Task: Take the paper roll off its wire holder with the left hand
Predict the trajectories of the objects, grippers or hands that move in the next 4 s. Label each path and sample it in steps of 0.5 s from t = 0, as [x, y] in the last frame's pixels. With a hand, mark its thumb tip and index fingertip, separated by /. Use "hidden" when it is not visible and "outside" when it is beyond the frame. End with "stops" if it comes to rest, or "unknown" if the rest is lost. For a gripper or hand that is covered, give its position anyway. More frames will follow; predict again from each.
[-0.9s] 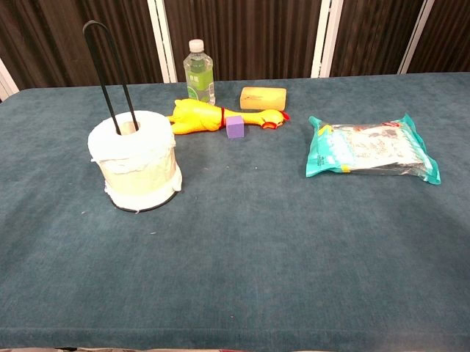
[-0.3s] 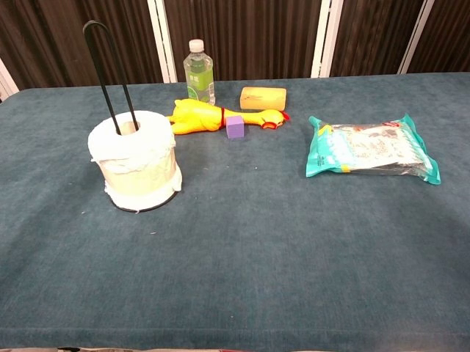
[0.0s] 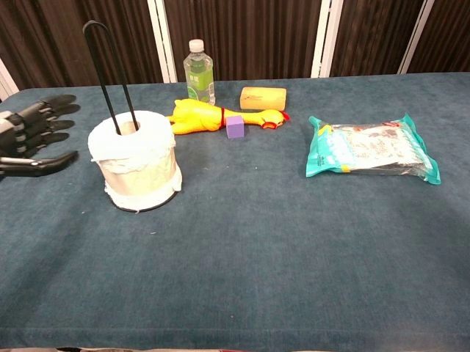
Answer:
white paper roll: [136, 160] [136, 160] [138, 157] [123, 87] hidden hidden [44, 131] [50, 155] [50, 155]
black wire holder: [128, 131] [128, 131] [133, 128] [142, 125] [148, 123] stops
left robot hand: [77, 154]/[75, 98] [125, 164]/[117, 114] [131, 151]/[128, 115] [111, 79]/[105, 39] outside outside [32, 127]/[24, 88] [37, 142]/[24, 92] outside

